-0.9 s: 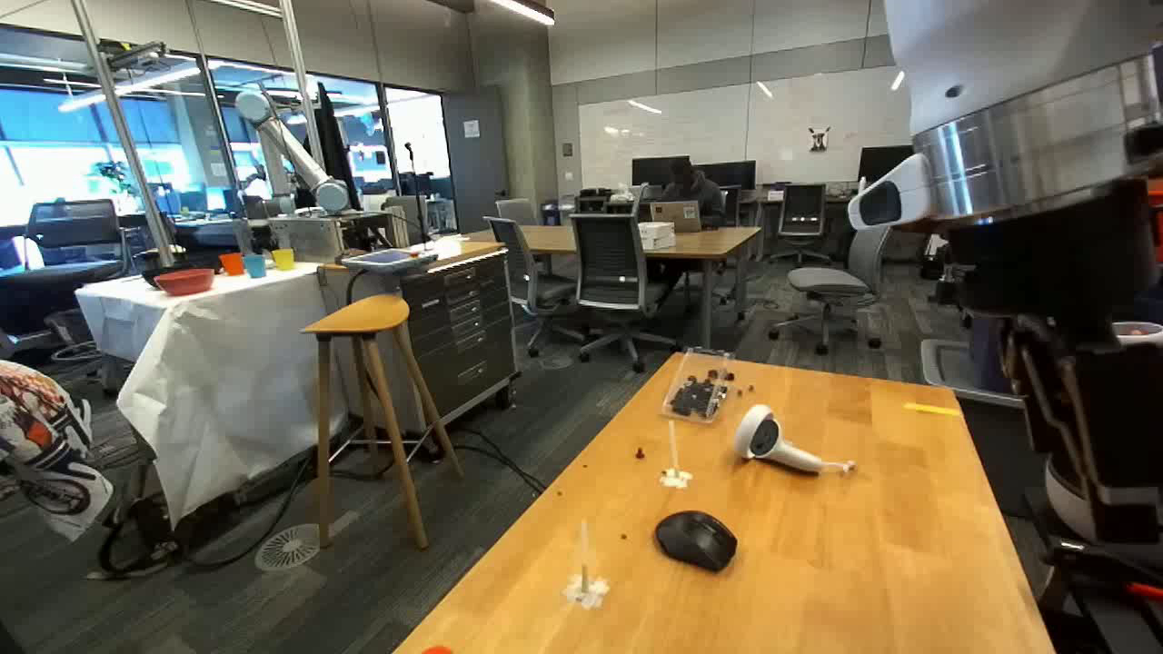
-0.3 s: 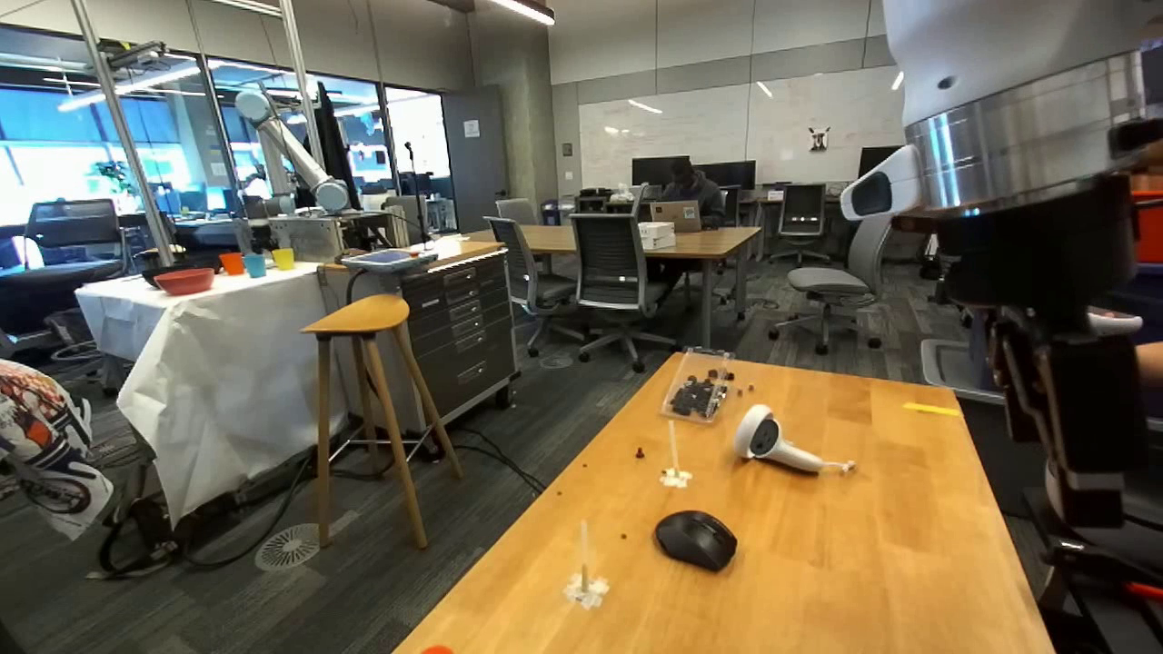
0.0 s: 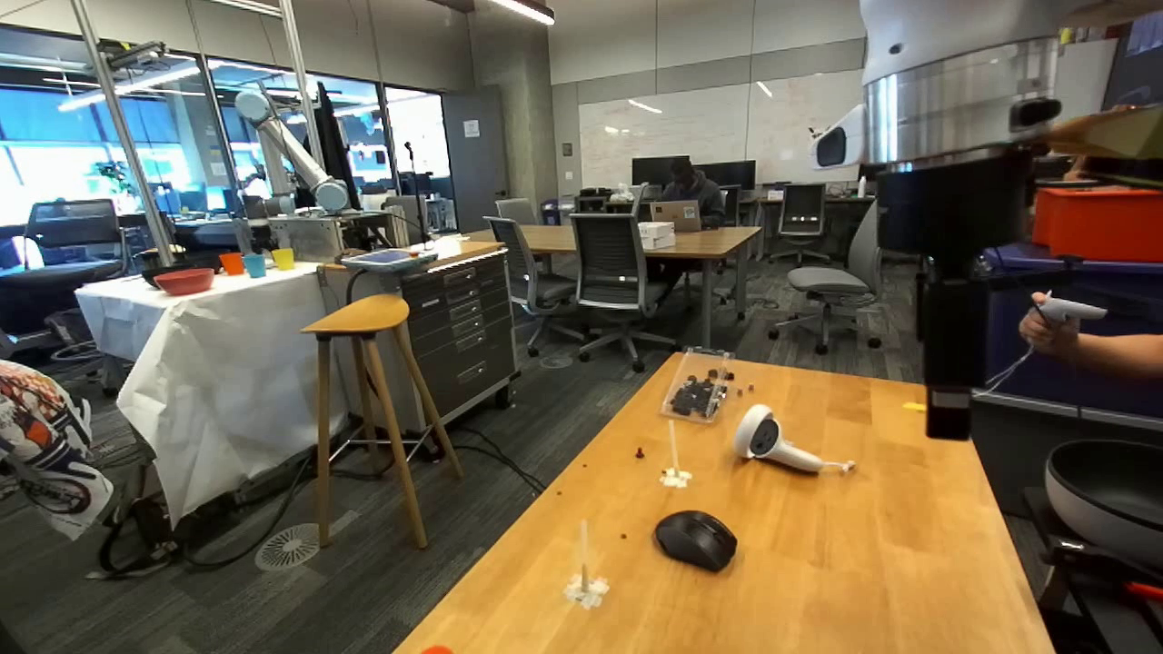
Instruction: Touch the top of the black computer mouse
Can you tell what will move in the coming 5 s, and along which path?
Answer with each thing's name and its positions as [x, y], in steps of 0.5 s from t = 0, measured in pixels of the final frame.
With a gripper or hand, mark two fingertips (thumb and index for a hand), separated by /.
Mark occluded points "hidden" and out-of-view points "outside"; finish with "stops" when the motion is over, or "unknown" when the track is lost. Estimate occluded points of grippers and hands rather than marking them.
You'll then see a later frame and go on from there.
white VR controller: [1065, 316] [1024, 331] [992, 362] [983, 387] [980, 404] [975, 418] [964, 429] [963, 435] [968, 431] [977, 418] [990, 383]
human hand: [1038, 296]/[1025, 325] [1001, 315]/[988, 340] [970, 345]/[956, 367] [960, 371]/[956, 390] [959, 388]/[956, 407] [959, 396]/[956, 416] outside outside outside [963, 400]/[956, 418] [969, 368]/[961, 387]
gripper: [938, 380]/[948, 434] [824, 329]/[807, 347] [749, 364]/[748, 365] [736, 423]/[736, 424] [737, 461]/[737, 461] [734, 491]/[734, 491] [728, 509]/[728, 509] [726, 524]/[726, 524] [730, 534]/[730, 535] [731, 535]/[730, 536] [710, 523]/[710, 523]

